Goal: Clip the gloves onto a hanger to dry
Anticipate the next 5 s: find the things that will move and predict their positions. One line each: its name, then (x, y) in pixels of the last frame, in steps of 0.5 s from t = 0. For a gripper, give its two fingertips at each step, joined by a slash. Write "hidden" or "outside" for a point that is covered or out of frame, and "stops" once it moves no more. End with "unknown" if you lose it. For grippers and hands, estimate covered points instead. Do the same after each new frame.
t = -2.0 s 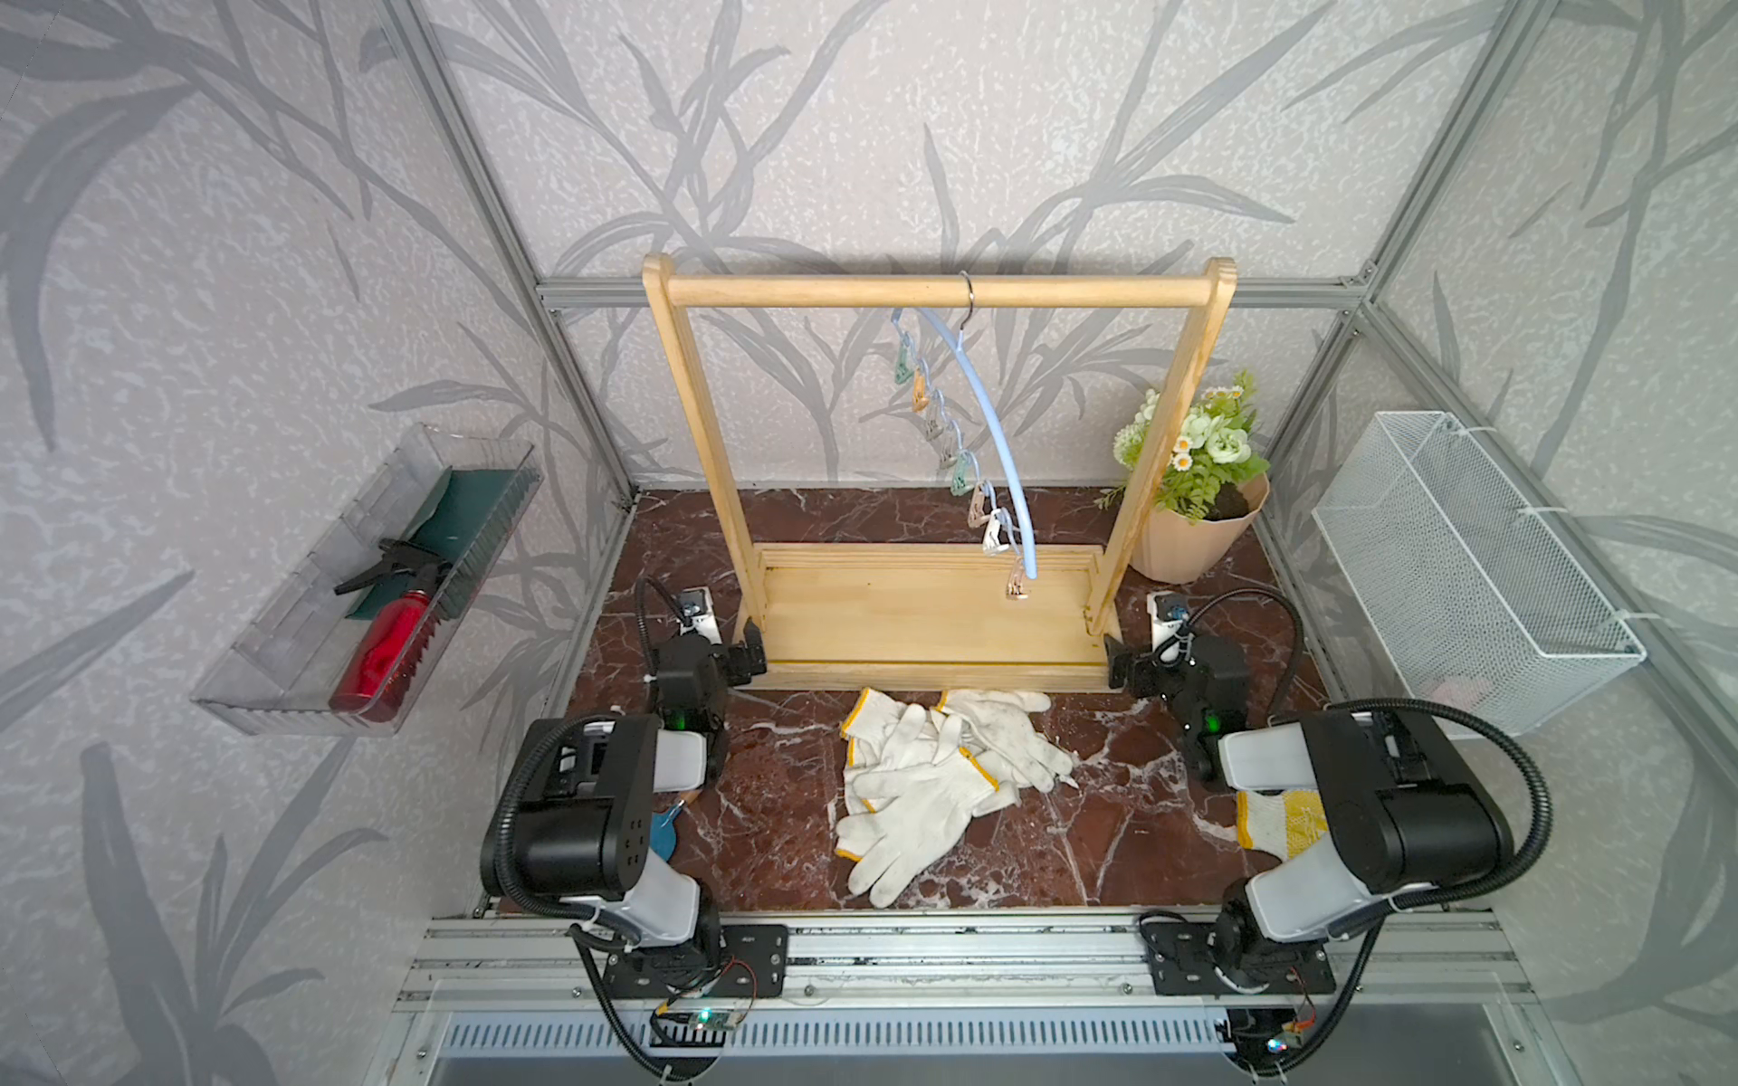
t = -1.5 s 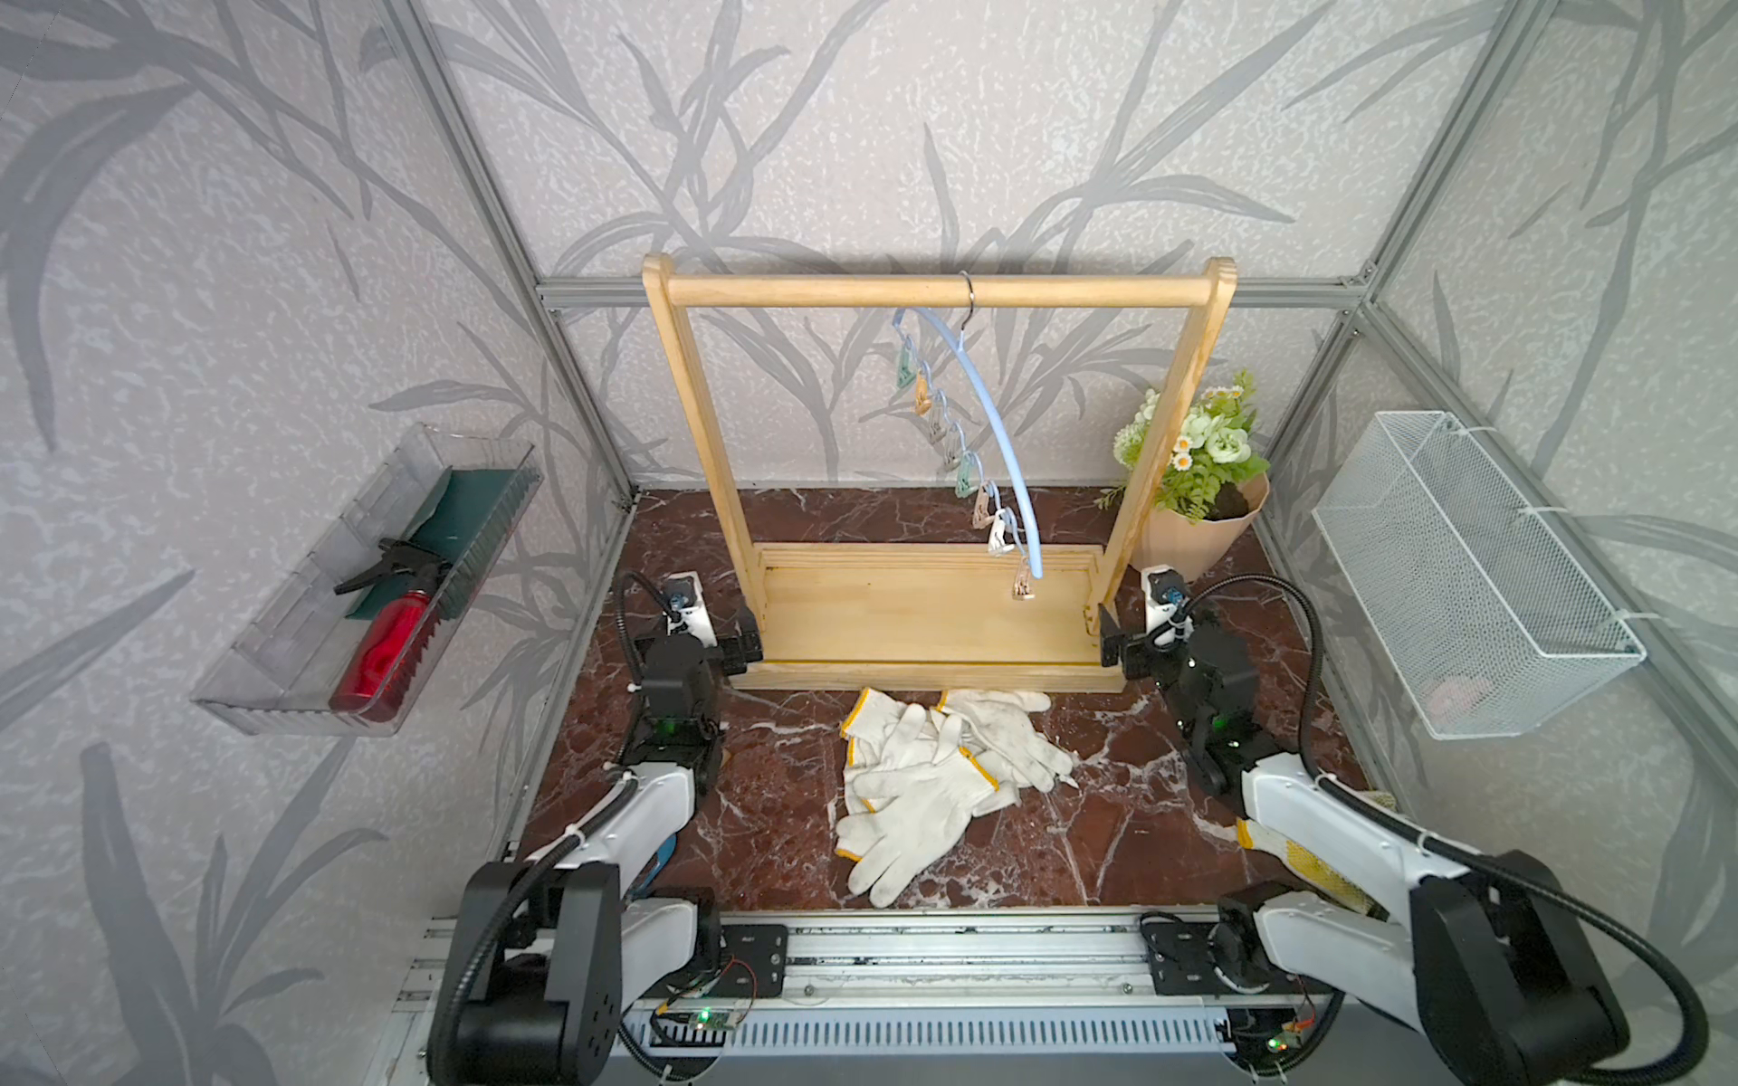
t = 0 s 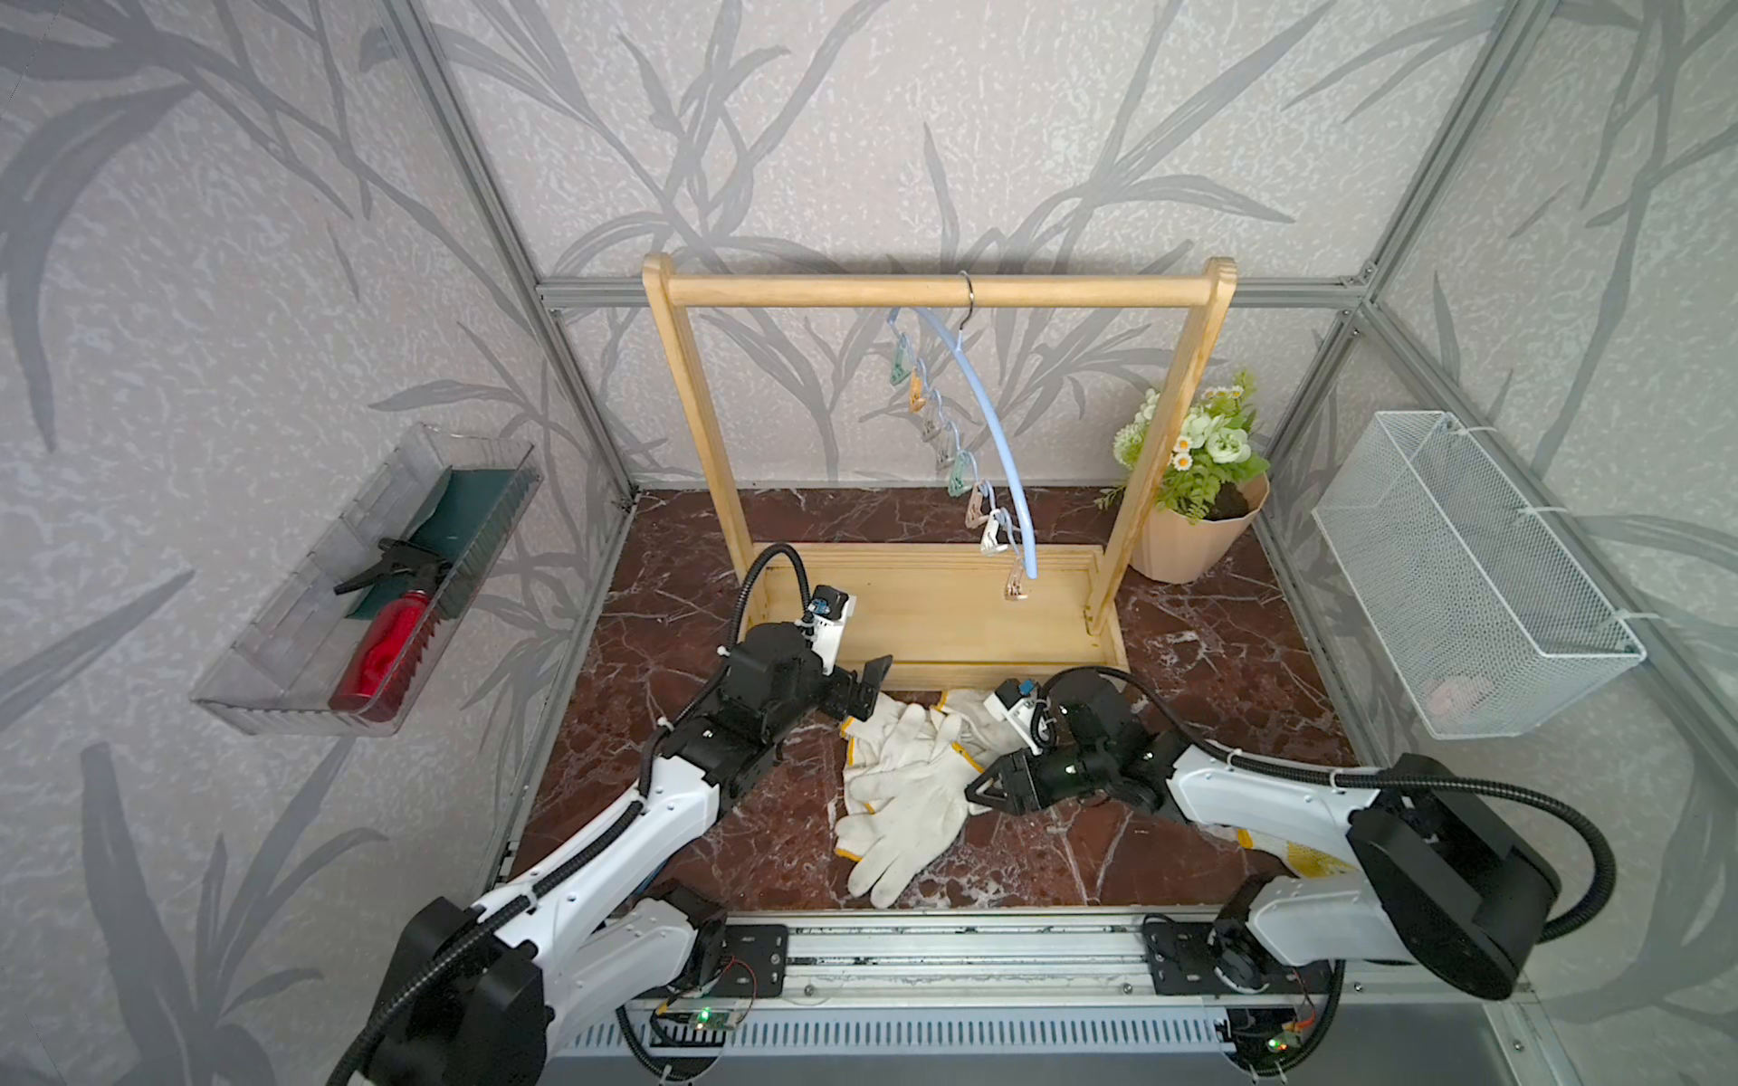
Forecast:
white glove with yellow cuff: (918, 823) (928, 801) (942, 768) (949, 757) (951, 760) (951, 755) (954, 738) (956, 731) (963, 726) (976, 718) (989, 710)
robot's left gripper: (826, 631)/(888, 661) (842, 637)/(901, 670) (908, 665)/(943, 713) (941, 682)/(960, 728) (951, 705)/(959, 727) (949, 702)/(950, 703) (951, 686)/(951, 687) (951, 682)/(951, 683) (952, 679)/(953, 680) (943, 662)/(953, 677) (849, 549)/(894, 570)
robot's right gripper: (967, 797)/(982, 791) (974, 771)/(975, 771) (991, 732)/(992, 731) (973, 731)/(974, 730) (970, 726)/(970, 724) (977, 722)/(981, 706) (977, 703)/(980, 679) (976, 690)/(978, 669) (972, 682)/(973, 668) (973, 677)/(974, 675) (1008, 664)/(1009, 662)

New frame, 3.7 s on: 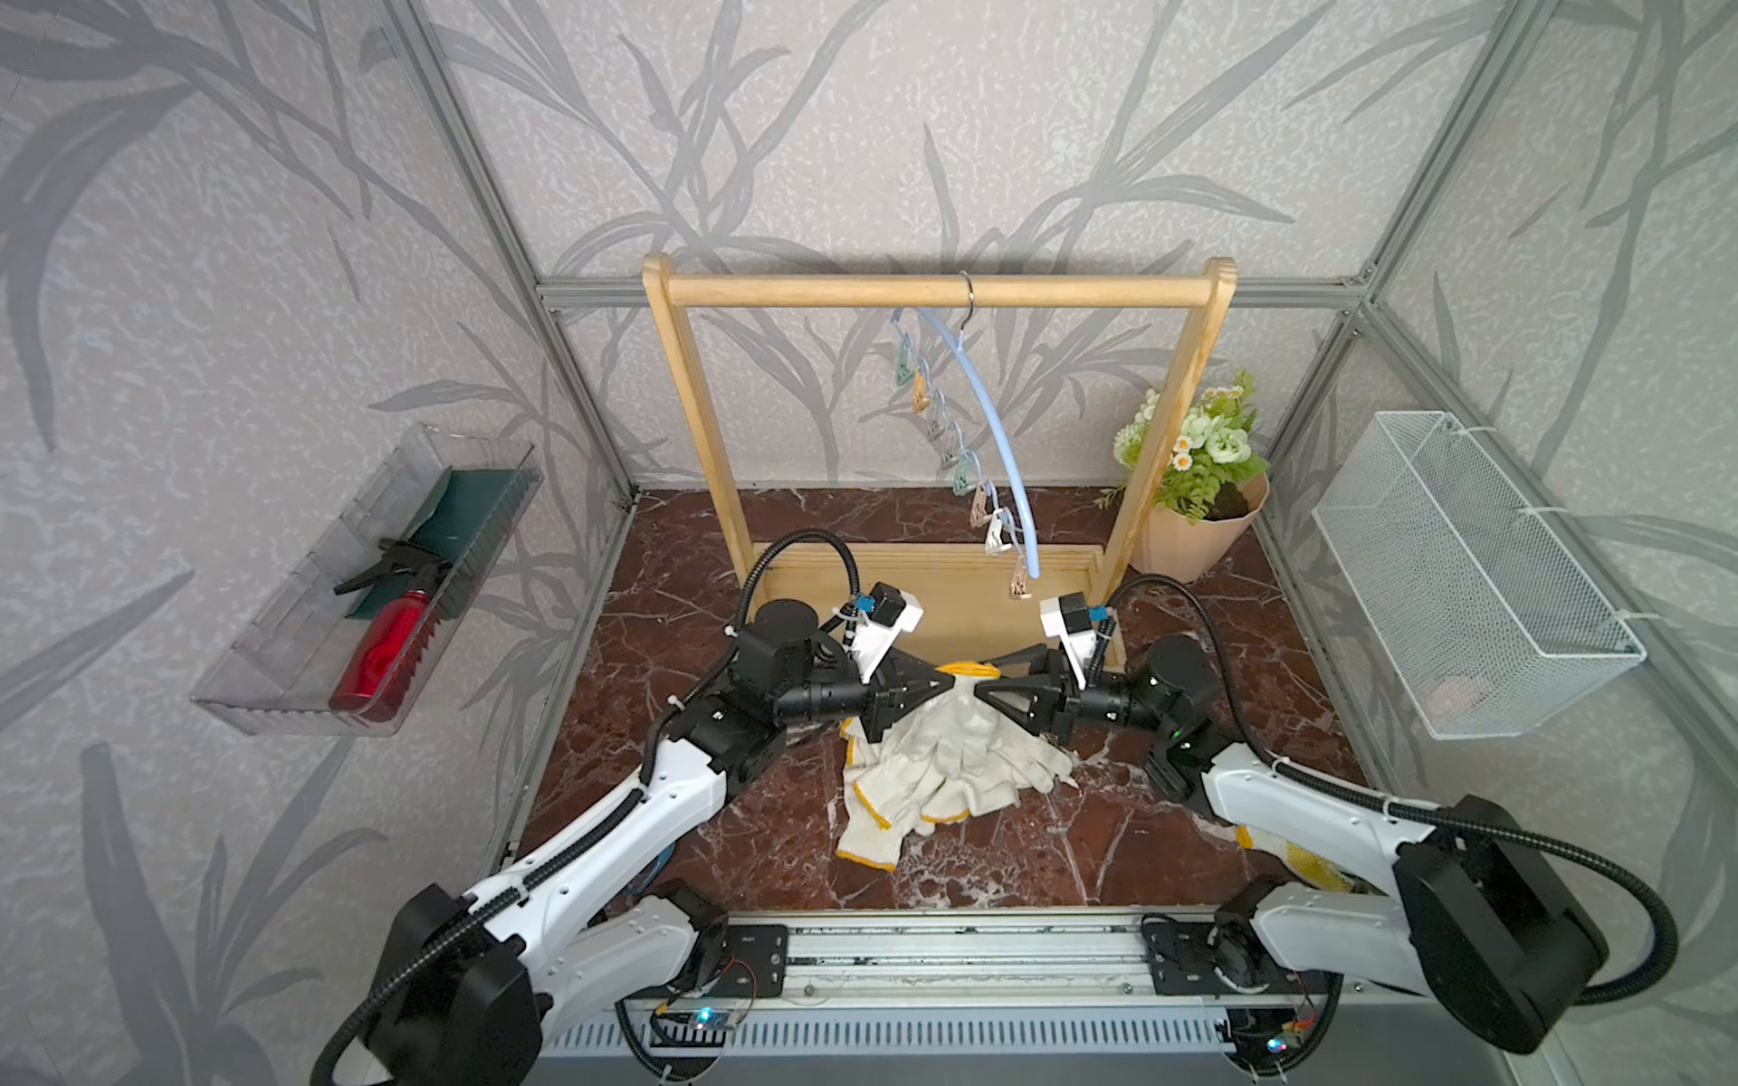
white glove with yellow cuff: (956, 730) (969, 723) (981, 715) (990, 692) (984, 611) (971, 540) (952, 473) (932, 464) (922, 458) (926, 460) (942, 470)
robot's left gripper: (952, 680)/(952, 681) (952, 678)/(953, 679) (909, 629)/(939, 655) (839, 504)/(883, 523) (861, 425)/(901, 445) (865, 373)/(901, 393) (881, 363)/(912, 385) (890, 354)/(918, 375) (902, 350)/(928, 370) stops
robot's right gripper: (975, 688)/(976, 669) (972, 679)/(972, 672) (989, 671)/(990, 669) (1004, 644)/(1005, 643) (990, 554)/(992, 553) (971, 488)/(973, 488) (952, 404)/(954, 403) (936, 400)/(939, 399) (914, 401)/(915, 400) (915, 398)/(917, 397) (935, 419)/(937, 418)

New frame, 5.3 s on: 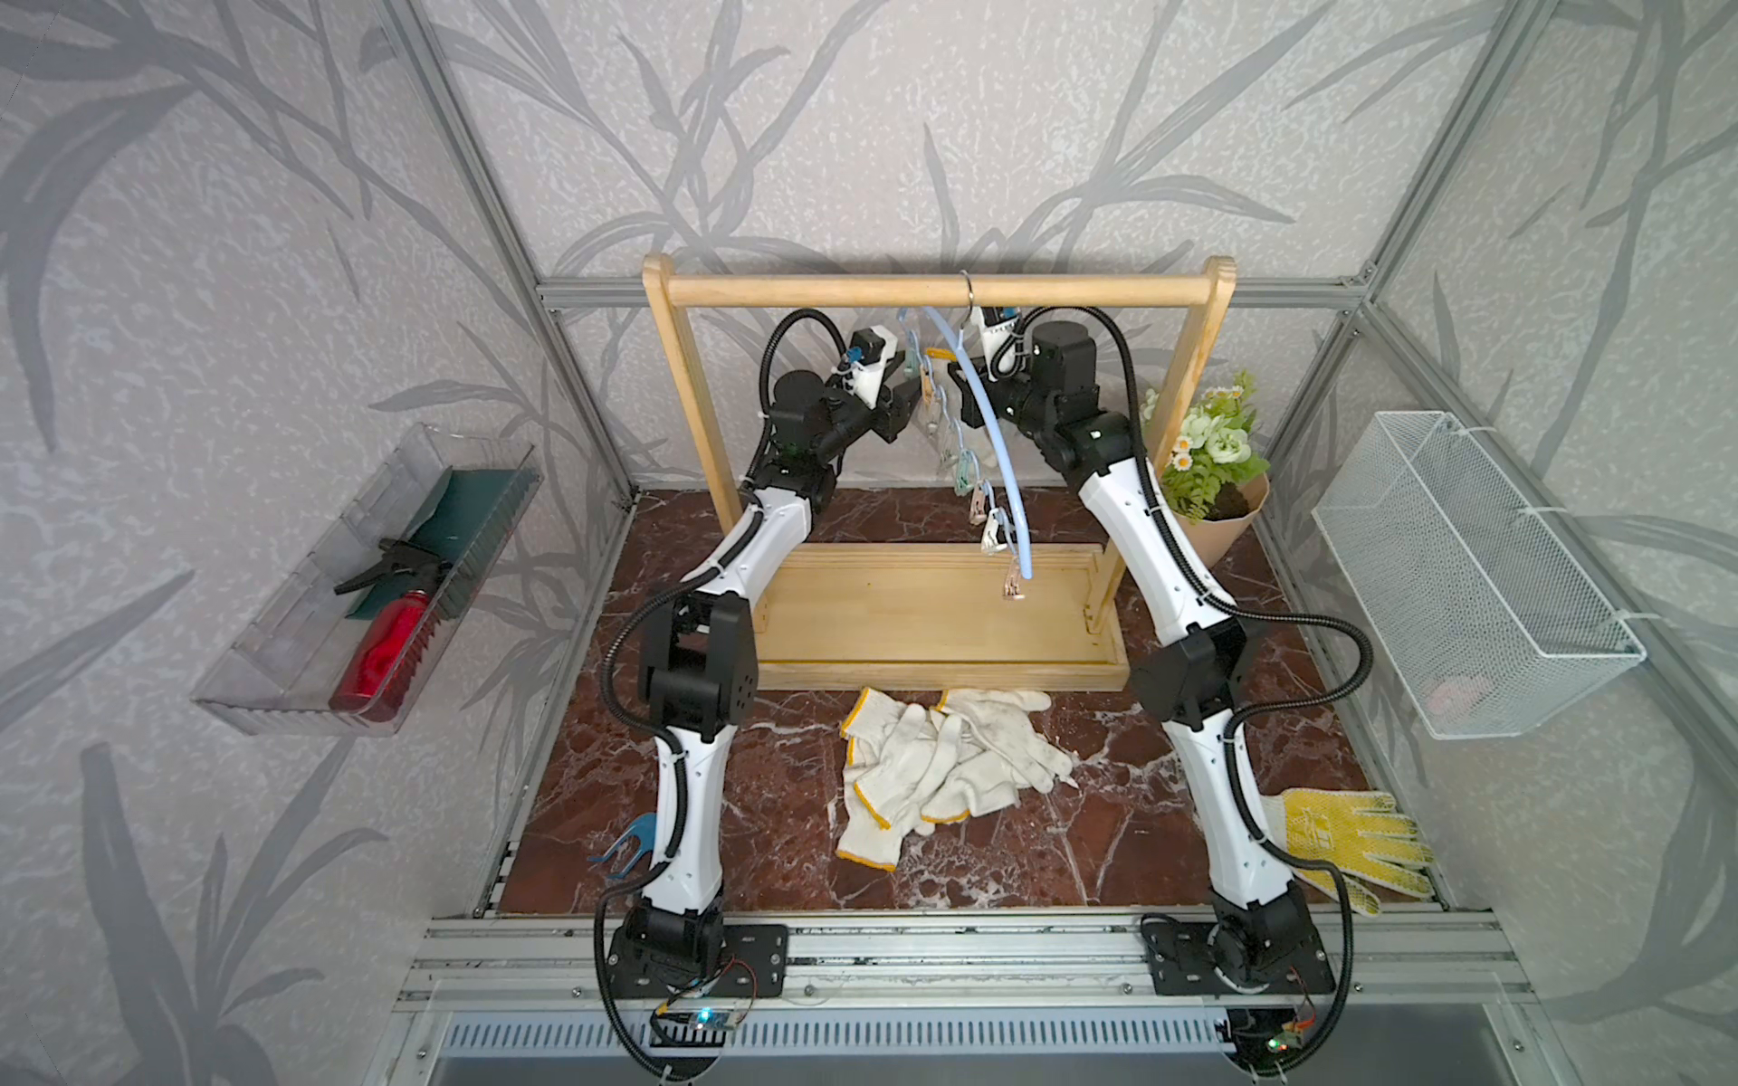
white glove with yellow cuff: (948, 421) (938, 425) (929, 429) (926, 429) (923, 443) (919, 467) (932, 497) (909, 499) (902, 491) stops
light blue clip hanger: (978, 443) (982, 441) (986, 440) (988, 437) (992, 441) (1004, 443) (1027, 448) stops
robot's left gripper: (906, 353)/(931, 373) (902, 370)/(926, 390) (887, 364)/(912, 384) (890, 364)/(909, 379) (899, 375)/(905, 380) stops
robot's right gripper: (950, 367)/(952, 366) (932, 370)/(934, 369) (926, 367)/(928, 366) (920, 370)/(922, 368) (917, 378)/(919, 377) (919, 413)/(921, 412) (919, 457)/(920, 456) (905, 452)/(906, 451) stops

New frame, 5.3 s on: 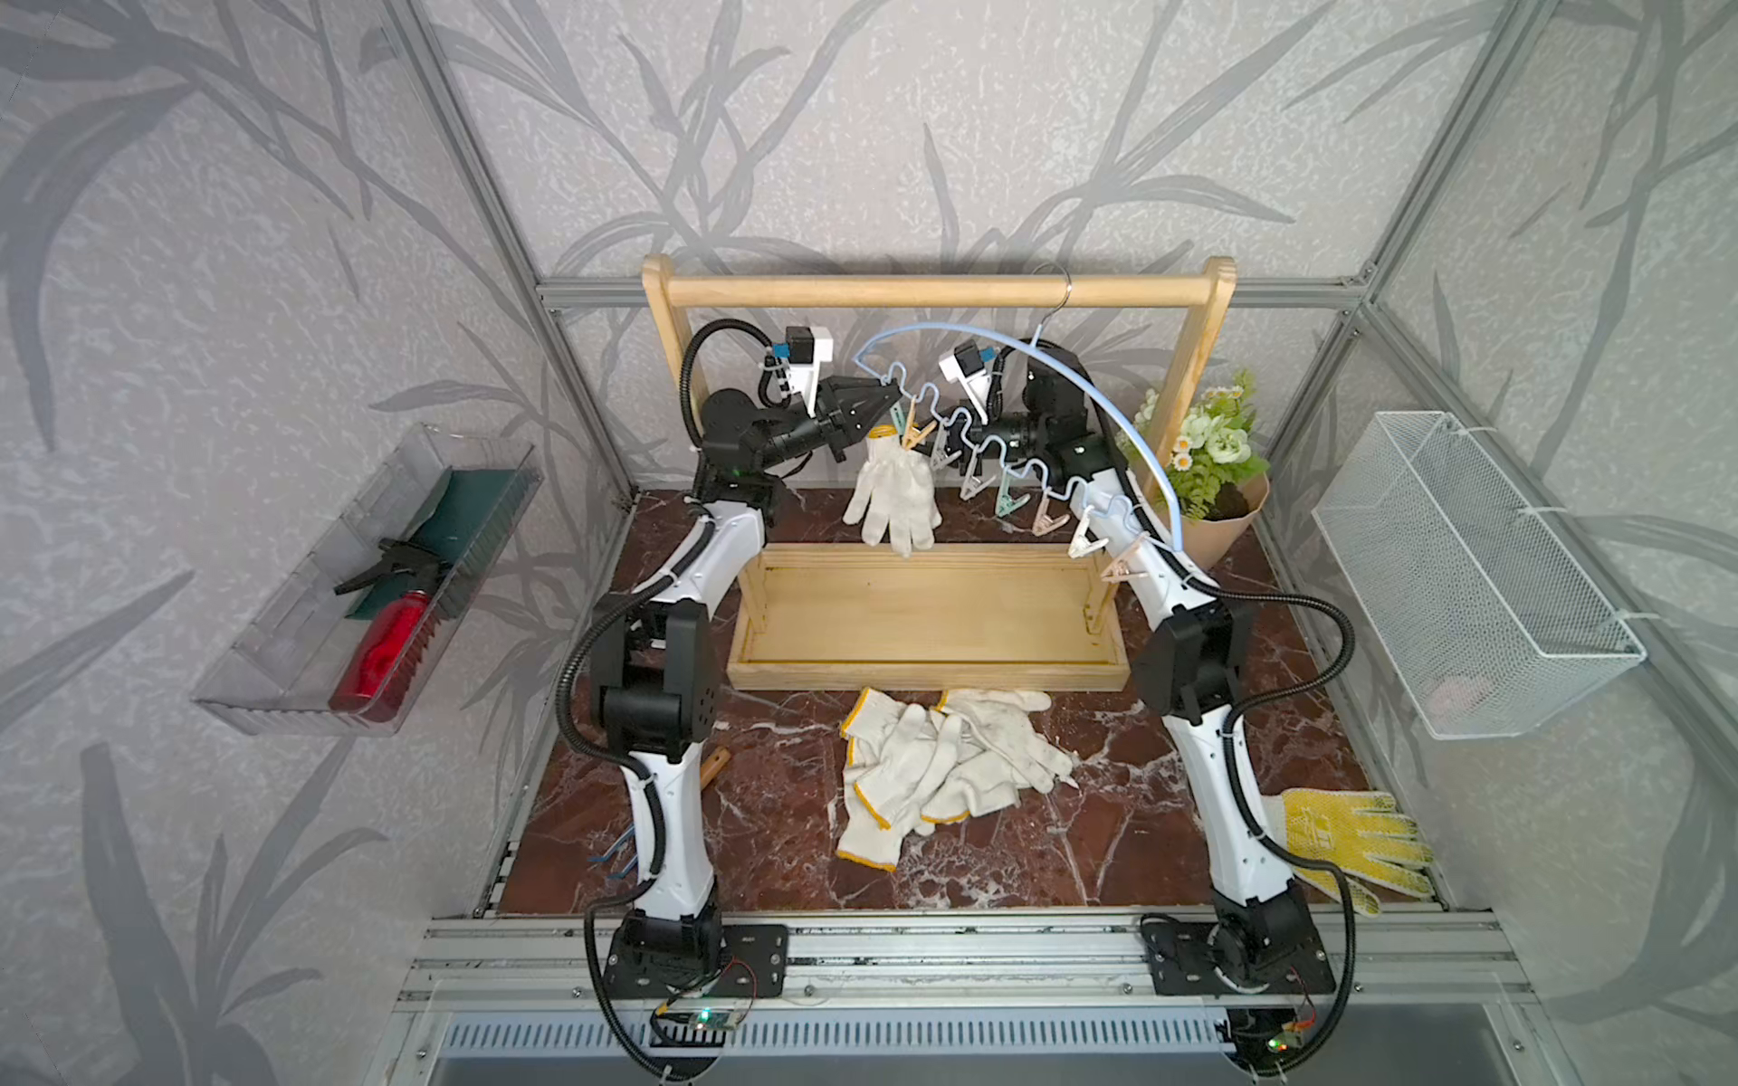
white glove with yellow cuff: (894, 489) (894, 491) (900, 491) (909, 484) (908, 486) (915, 479) (935, 467) (955, 449) (966, 458) (975, 454) (988, 458)
robot's left gripper: (895, 384)/(897, 388) (893, 384)/(896, 389) (892, 386)/(895, 390) (893, 387)/(896, 392) (889, 379)/(899, 397) (863, 398)/(886, 421) (846, 445)/(884, 471) (853, 570)/(892, 594) (877, 683)/(915, 706) (869, 666)/(910, 685) (866, 645)/(905, 664)
robot's right gripper: (902, 436)/(902, 435) (902, 443)/(902, 441) (907, 439)/(907, 438) (911, 428)/(911, 426) (909, 425)/(910, 424) (918, 455)/(931, 442) (971, 516)/(997, 502) (988, 597)/(1016, 584) (984, 719)/(1005, 703) (975, 754)/(990, 742) (984, 723)/(985, 722)

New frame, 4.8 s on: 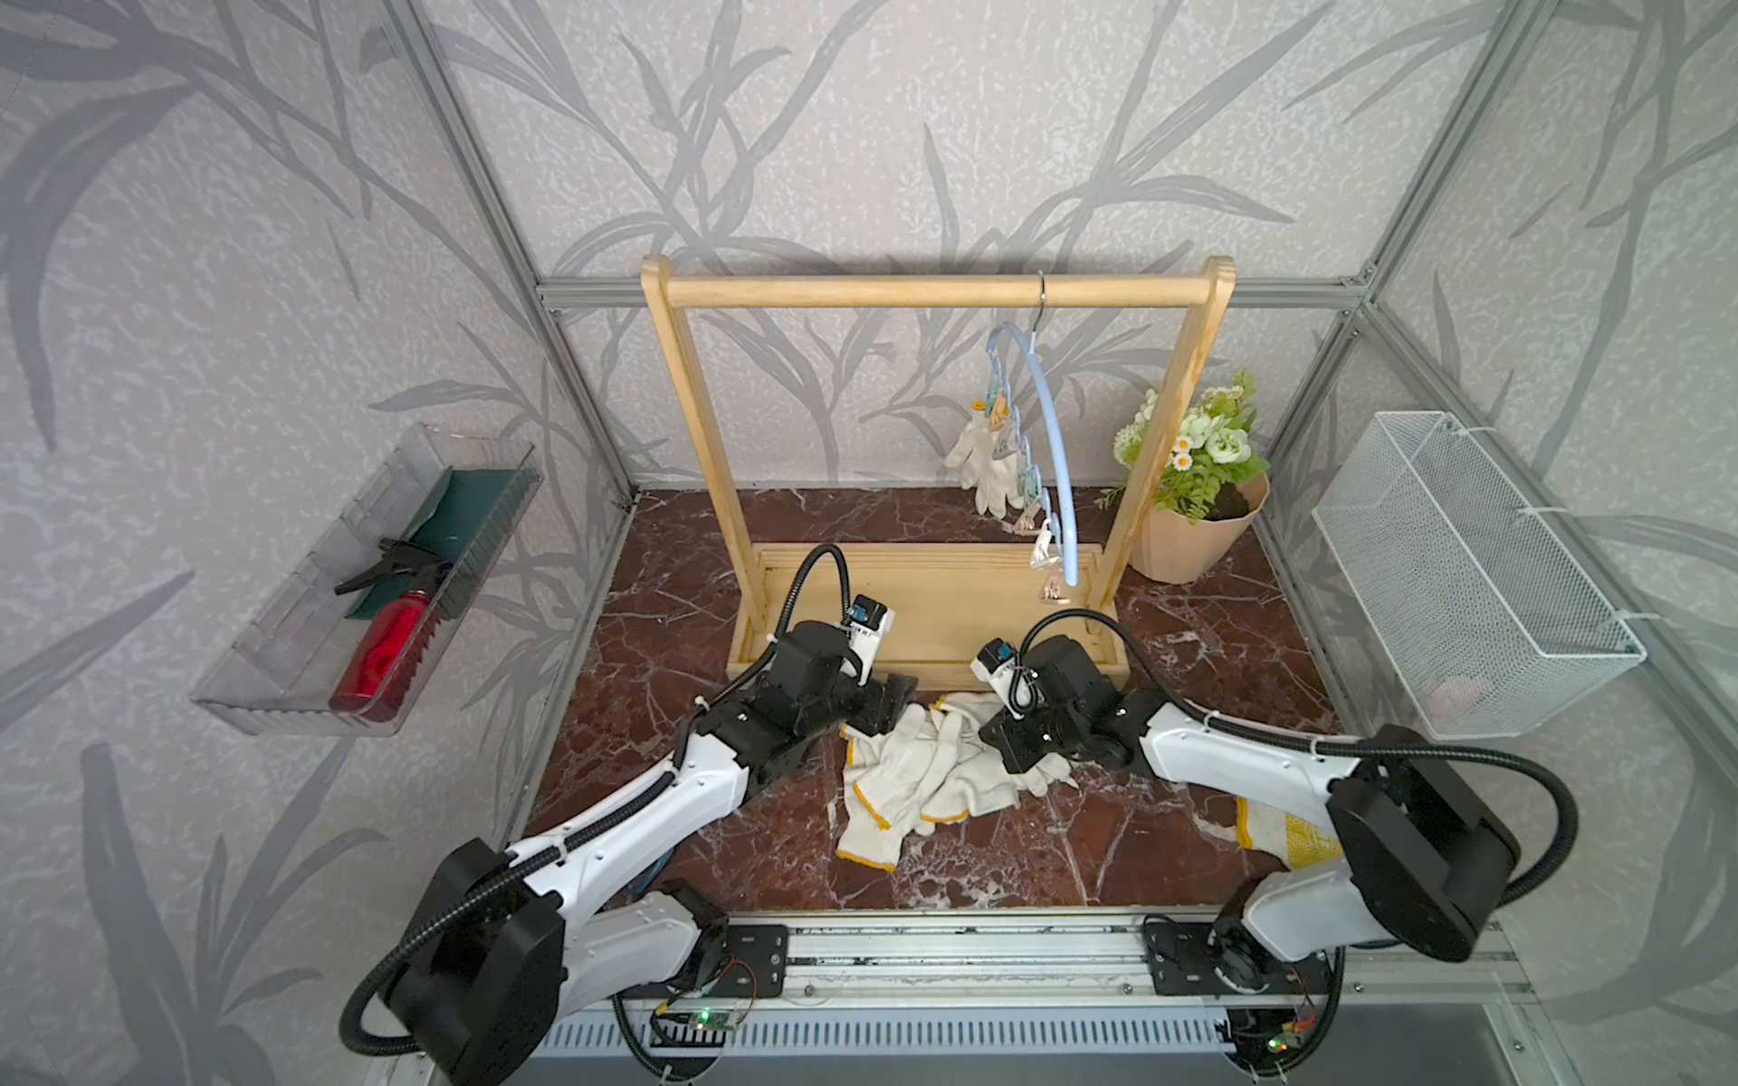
robot's left gripper: (869, 661)/(910, 681) (889, 631)/(920, 658) (866, 619)/(902, 647) (867, 621)/(903, 649) (865, 621)/(902, 649) (861, 618)/(898, 645) (857, 619)/(895, 646) (856, 621)/(894, 647) (885, 635)/(914, 670) (922, 666)/(933, 715) (936, 684)/(942, 719)
robot's right gripper: (982, 736)/(983, 735) (978, 728)/(979, 727) (989, 719)/(990, 719) (1001, 685)/(1021, 678) (966, 721)/(985, 701) (966, 734)/(981, 714) (955, 724)/(967, 708) (948, 710)/(951, 706) (958, 721)/(959, 719) (965, 724)/(965, 722) (963, 701)/(963, 699)

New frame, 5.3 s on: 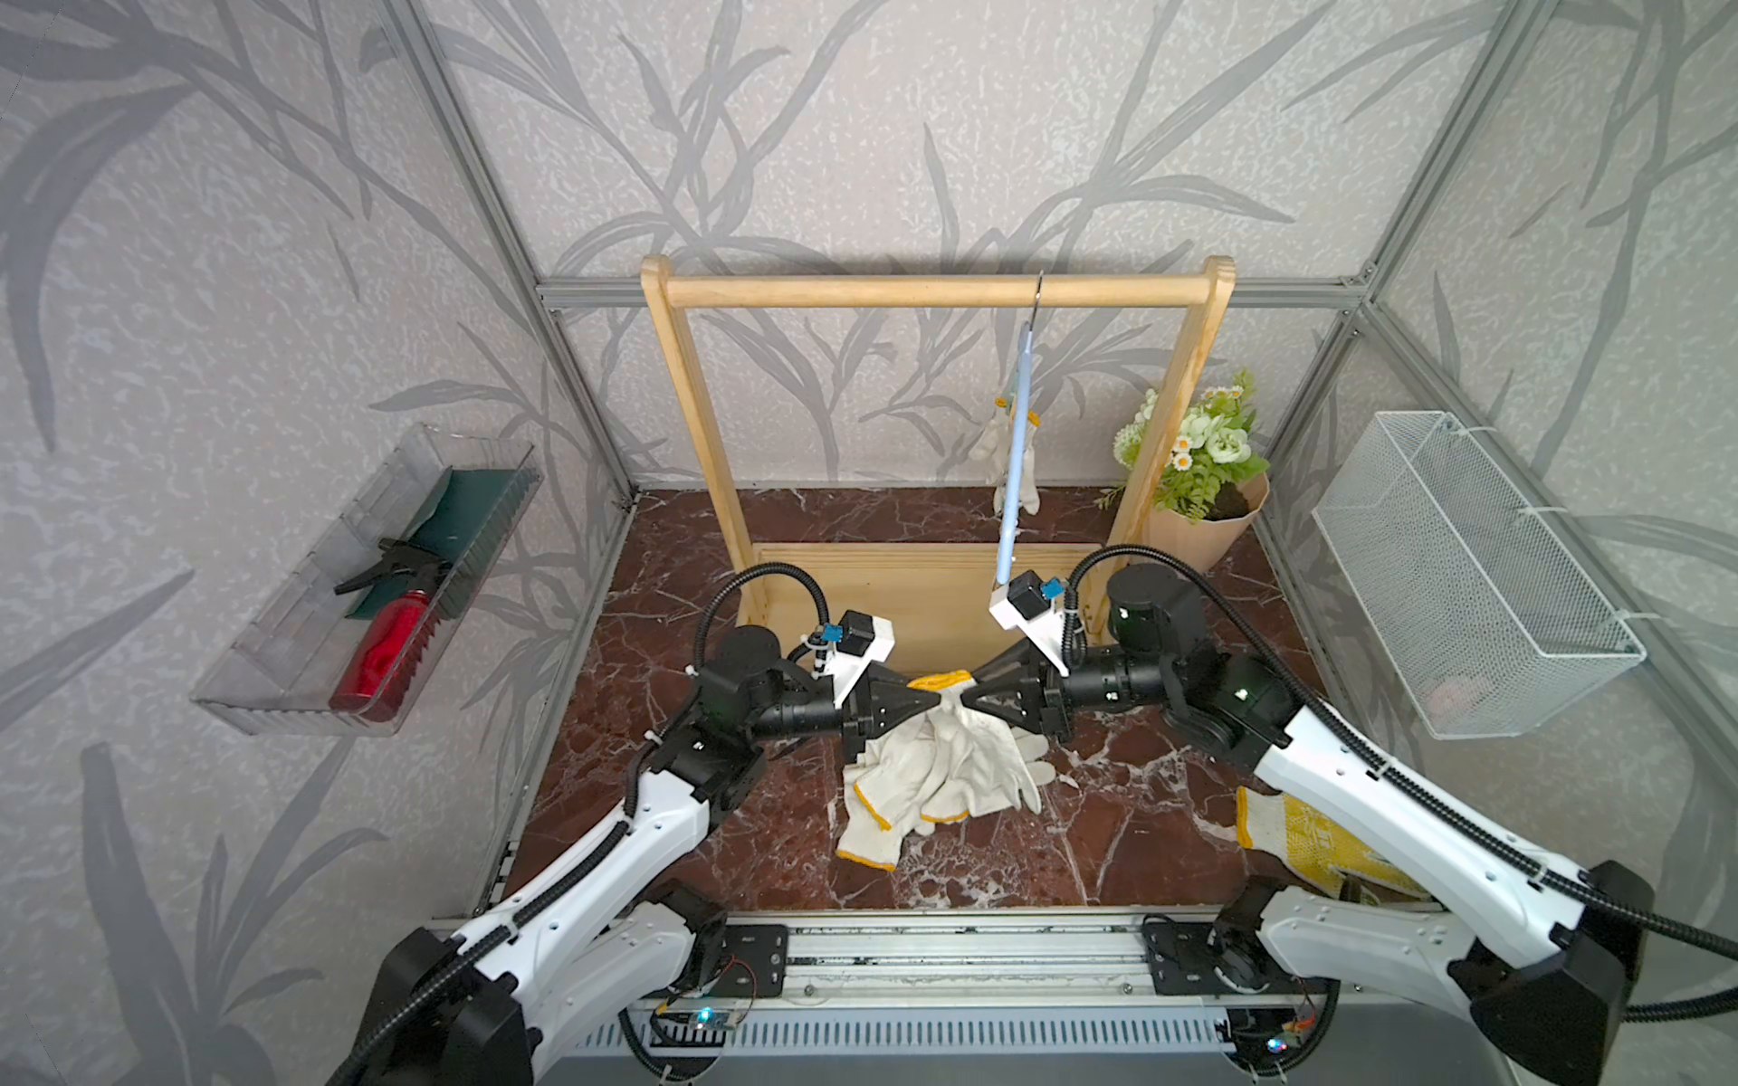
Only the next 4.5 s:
white glove with yellow cuff: (1010, 453) (1012, 456) (1015, 456) (1019, 459) (1021, 462) (1019, 459) (1005, 452) (974, 453) (944, 458) (942, 466)
white glove with yellow cuff: (983, 738) (976, 736) (971, 738) (1011, 702) (1044, 633) (1031, 523) (1023, 487) (1004, 481) (986, 479) (982, 481)
robot's left gripper: (936, 694)/(937, 697) (942, 689)/(942, 690) (942, 690)/(942, 691) (930, 617)/(949, 651) (918, 466)/(943, 487) (948, 414)/(968, 434) (985, 412)/(1002, 433) (975, 412)/(995, 431) (968, 404)/(985, 424) (966, 403)/(982, 421)
robot's right gripper: (963, 699)/(967, 683) (953, 704)/(958, 674) (945, 690)/(949, 675) (1009, 670)/(1010, 668) (1042, 563)/(1044, 562) (1032, 453)/(1034, 453) (1029, 418)/(1032, 418) (1002, 420)/(1005, 419) (992, 411)/(994, 411) (987, 414)/(989, 413)

